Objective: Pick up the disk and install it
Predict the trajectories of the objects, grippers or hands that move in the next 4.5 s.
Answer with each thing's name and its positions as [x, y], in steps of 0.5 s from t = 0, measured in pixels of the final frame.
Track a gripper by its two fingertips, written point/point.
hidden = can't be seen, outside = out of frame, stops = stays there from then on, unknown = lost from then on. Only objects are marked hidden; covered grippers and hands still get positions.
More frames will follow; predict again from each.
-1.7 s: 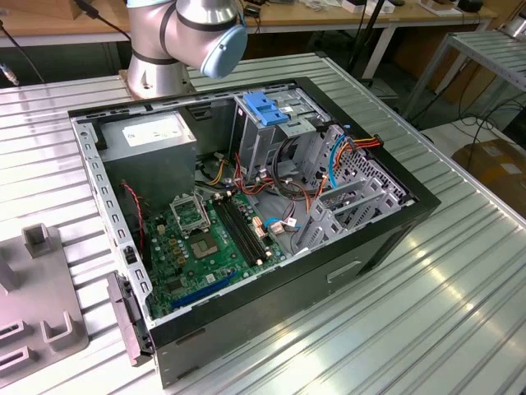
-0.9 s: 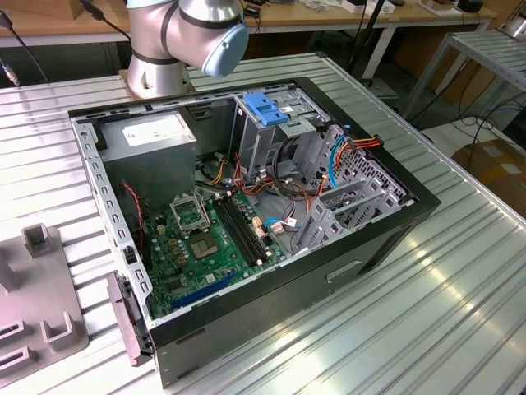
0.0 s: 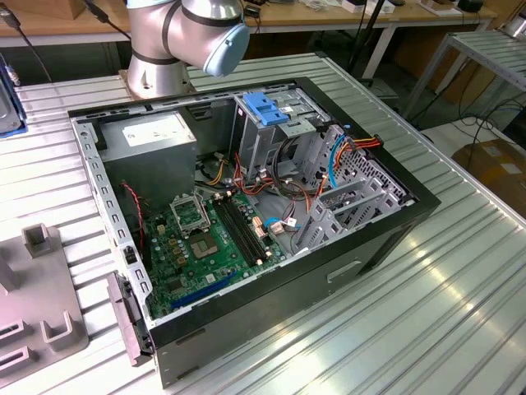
hard disk in blue caddy: [3, 95] [8, 78] [17, 66] [32, 62] [59, 59] [90, 57] [124, 53] [158, 51] [182, 49] [186, 49]
black two-finger gripper: outside outside outside outside outside outside [90, 24]/[90, 16] [131, 22]/[129, 14] [160, 21]/[156, 13] [165, 21]/[162, 13]

